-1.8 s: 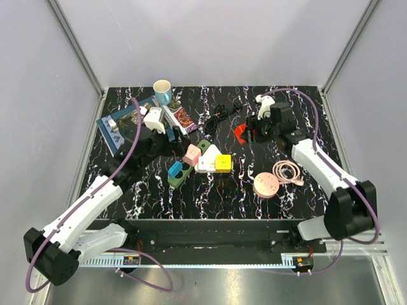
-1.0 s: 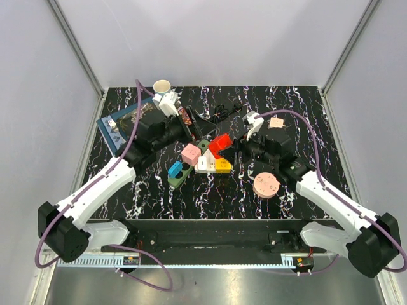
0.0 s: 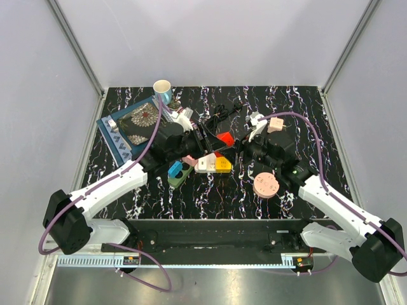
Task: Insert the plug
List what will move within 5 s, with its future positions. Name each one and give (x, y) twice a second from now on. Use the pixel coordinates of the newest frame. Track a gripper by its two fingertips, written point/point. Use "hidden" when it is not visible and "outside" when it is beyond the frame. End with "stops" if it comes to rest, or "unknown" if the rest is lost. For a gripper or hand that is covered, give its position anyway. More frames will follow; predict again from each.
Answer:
red cube plug adapter: (223, 144) (223, 142) (223, 148) (224, 153) (229, 157) (243, 167) (270, 180) (282, 187) (267, 181) (271, 185) (269, 184)
left gripper: (213, 153)/(228, 145) (214, 154)/(228, 146) (215, 161)/(226, 153) (216, 168)/(225, 161) (218, 172)/(229, 166) (212, 173)/(224, 163) (200, 169)/(213, 154) (198, 171)/(210, 155) (192, 169)/(200, 153) (187, 168)/(193, 152) (186, 167)/(192, 152)
right gripper: (220, 151)/(233, 142) (221, 153)/(234, 142) (224, 150)/(227, 142) (227, 148)/(221, 141) (229, 155)/(225, 147) (241, 163)/(243, 159) (264, 172)/(279, 176) (278, 176)/(293, 184) (264, 171)/(279, 178) (268, 175)/(283, 182) (266, 173)/(281, 181)

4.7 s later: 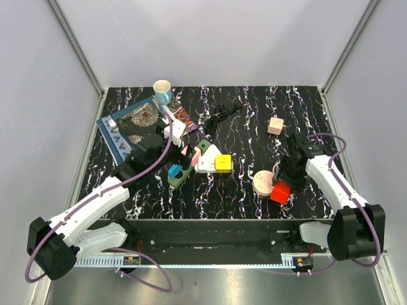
red cube plug adapter: (281, 191) (263, 180) (261, 173) (270, 166) (267, 168) (266, 169) (262, 170) (255, 172) (252, 173) stops
round pink power socket with cord: (265, 183) (260, 175) (260, 170) (261, 169) (261, 169) (261, 169) (257, 170) (250, 171) (246, 173) stops
left gripper: (187, 168)/(193, 152) (186, 167)/(192, 152) (183, 166)/(188, 150) (178, 164)/(182, 149) (176, 163)/(180, 149) (176, 163)/(179, 148) (175, 163)/(179, 148) (174, 163)/(178, 148) (173, 163)/(175, 148) stops
right gripper: (277, 180)/(293, 189) (260, 170)/(275, 177) (257, 168)/(272, 168) (263, 165)/(279, 162) (262, 167)/(277, 163) (260, 167)/(276, 164) (257, 168)/(272, 165) (250, 170)/(265, 166) (247, 172)/(261, 167) stops

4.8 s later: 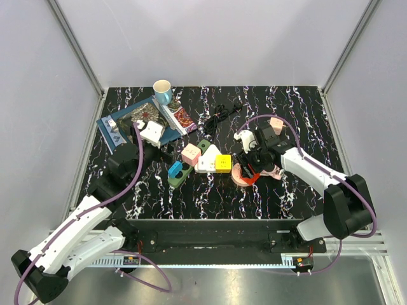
red cube plug adapter: (250, 174) (250, 174) (251, 174) (251, 174) (251, 175) (251, 176) (250, 176) (255, 174) (262, 169) (272, 164) (279, 163)
round pink power socket with cord: (244, 174) (244, 174) (244, 174) (244, 174) (244, 174) (244, 175) (243, 175) (246, 174) (253, 170) (262, 167) (270, 168)
right gripper: (246, 177)/(259, 170) (243, 172)/(256, 163) (242, 176)/(257, 164) (244, 177)/(258, 166) (247, 179)/(260, 169) (249, 181)/(262, 170) (244, 180)/(258, 168) (248, 181)/(263, 166) (250, 171)/(265, 160) (254, 162)/(271, 155) (263, 142)/(282, 139)

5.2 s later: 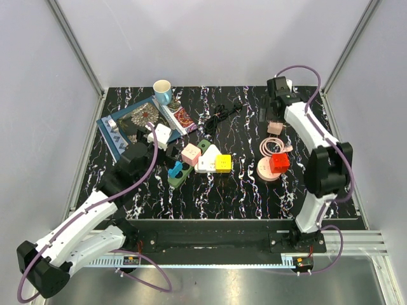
peach cube plug adapter: (275, 126) (275, 126) (274, 126) (270, 126) (251, 122) (224, 142) (224, 141) (224, 142) (224, 142) (215, 138) (222, 150)
left gripper: (174, 167)/(178, 152) (173, 168)/(177, 152) (174, 169)/(178, 153) (178, 171)/(184, 154) (183, 167)/(195, 149) (197, 147)/(211, 132) (213, 154)/(226, 140) (216, 153)/(228, 139) (219, 153)/(231, 140) (208, 155)/(218, 136) (218, 162)/(227, 150)
right gripper: (262, 121)/(281, 121) (264, 119)/(284, 123) (266, 121)/(284, 125) (265, 121)/(279, 125) (249, 121)/(260, 123) (223, 147)/(236, 138) (221, 148)/(236, 140) (221, 149)/(236, 141) (223, 151)/(238, 142) (227, 142)/(242, 133) (232, 148)/(230, 134)

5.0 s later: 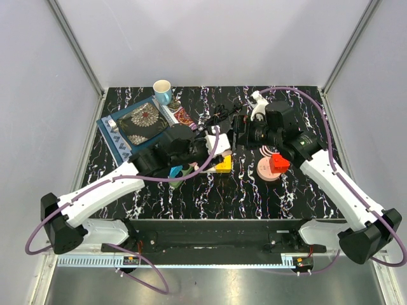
peach cube plug adapter: (222, 150) hidden hidden (228, 150) (230, 152) (231, 148) (228, 147) (216, 143) (194, 140) (192, 149) (195, 153)
left gripper: (218, 163)/(227, 150) (228, 159)/(235, 147) (223, 165)/(233, 150) (214, 168)/(228, 150) (218, 159)/(230, 142) (224, 159)/(236, 144) (221, 158)/(233, 144) (211, 152)/(221, 140) (190, 149)/(199, 137) (186, 157)/(197, 146) (188, 161)/(200, 152)
right gripper: (232, 149)/(230, 134) (236, 152)/(232, 138) (234, 154)/(235, 142) (226, 155)/(239, 146) (226, 158)/(241, 150) (228, 156)/(242, 147) (228, 156)/(243, 147) (227, 155)/(242, 145) (260, 151)/(272, 150) (266, 159)/(284, 158) (269, 161)/(284, 160)

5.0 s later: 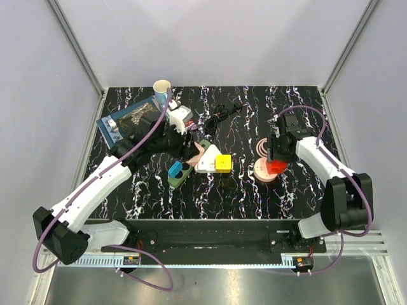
red cube plug adapter: (276, 165) (263, 171) stops
peach cube plug adapter: (195, 152) (214, 168) (238, 170) (244, 173) (245, 173) stops
round pink power socket with cord: (266, 170) (254, 179) stops
left gripper: (187, 161)/(199, 151) (206, 175)/(220, 167) (234, 175)/(247, 169) (245, 178)/(258, 170) (248, 179)/(260, 171) stops
right gripper: (270, 161)/(285, 160) (257, 170)/(271, 165) (281, 139)/(290, 144) (294, 165)/(305, 168) (295, 169)/(306, 172) stops

